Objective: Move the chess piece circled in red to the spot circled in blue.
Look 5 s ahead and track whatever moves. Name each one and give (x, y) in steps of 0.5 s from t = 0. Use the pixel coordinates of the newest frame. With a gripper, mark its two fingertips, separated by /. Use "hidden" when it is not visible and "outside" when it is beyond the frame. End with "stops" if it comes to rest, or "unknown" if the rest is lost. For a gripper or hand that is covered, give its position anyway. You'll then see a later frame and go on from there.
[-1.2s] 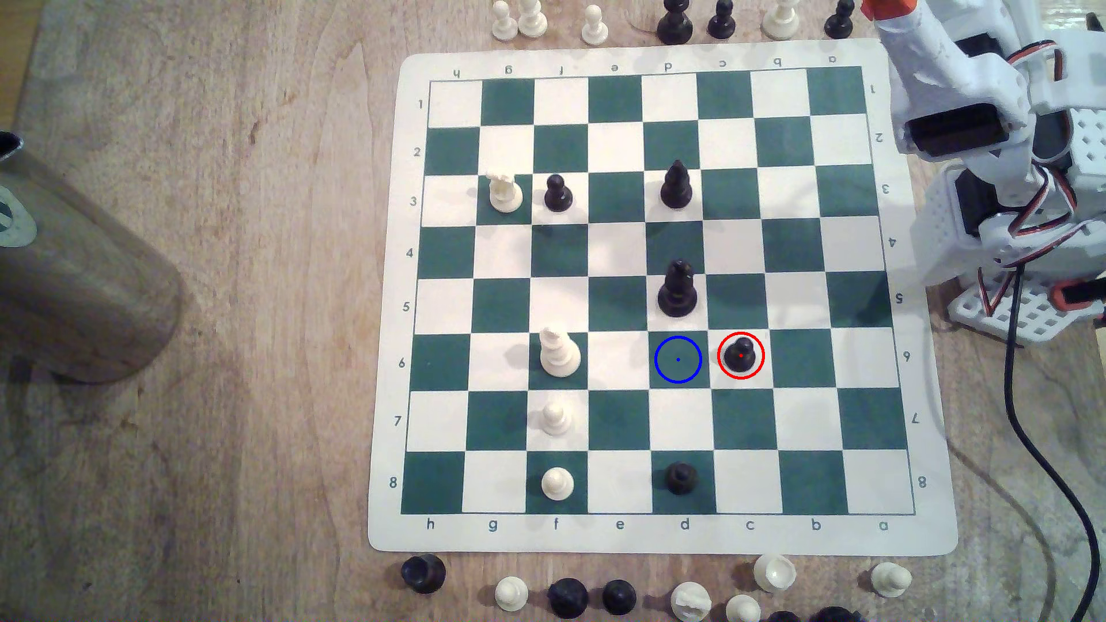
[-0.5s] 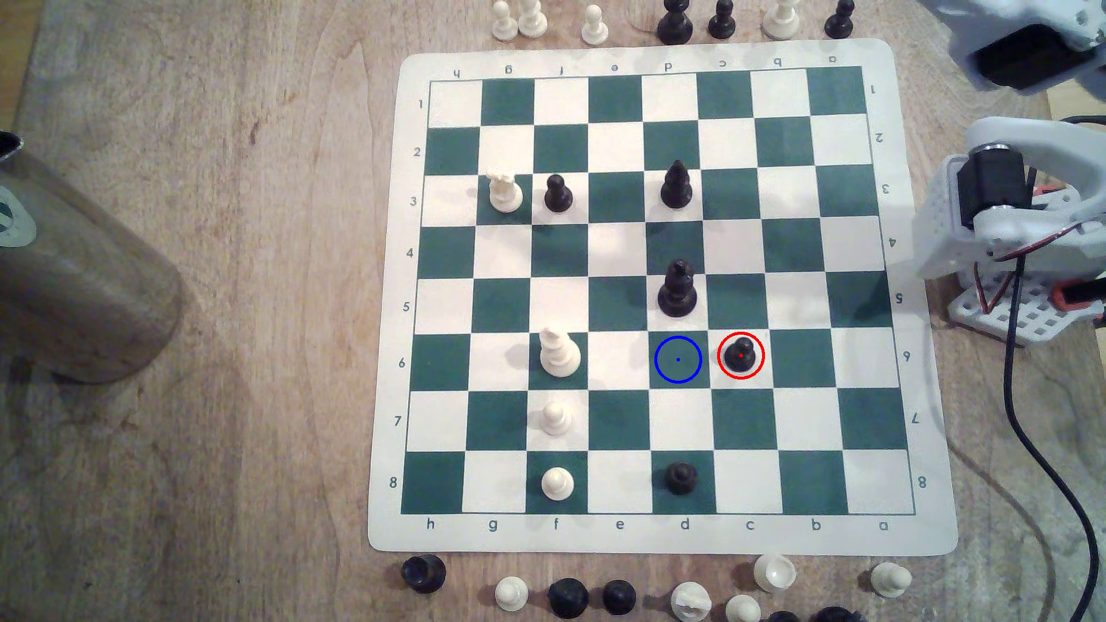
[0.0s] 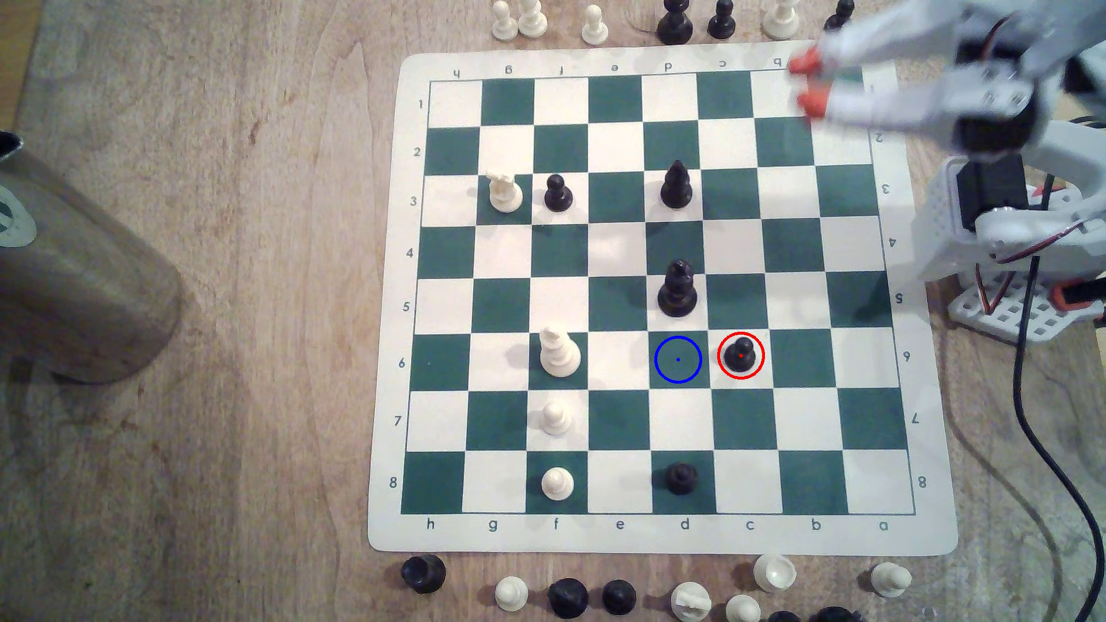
black pawn: (740, 354) (740, 354) (740, 354) (740, 354) (740, 354) (740, 354) (740, 354) (776, 347) (738, 350) (700, 353) (677, 355)
gripper: (765, 107)/(766, 121) (779, 238)/(793, 278) (776, 311)/(796, 349) (754, 337)/(772, 374) (731, 337)/(745, 368) (729, 344)/(740, 367) (730, 349)/(734, 358) (765, 338)/(769, 347) (692, 324)/(695, 333) (660, 340)/(662, 349) (661, 345)/(663, 354)

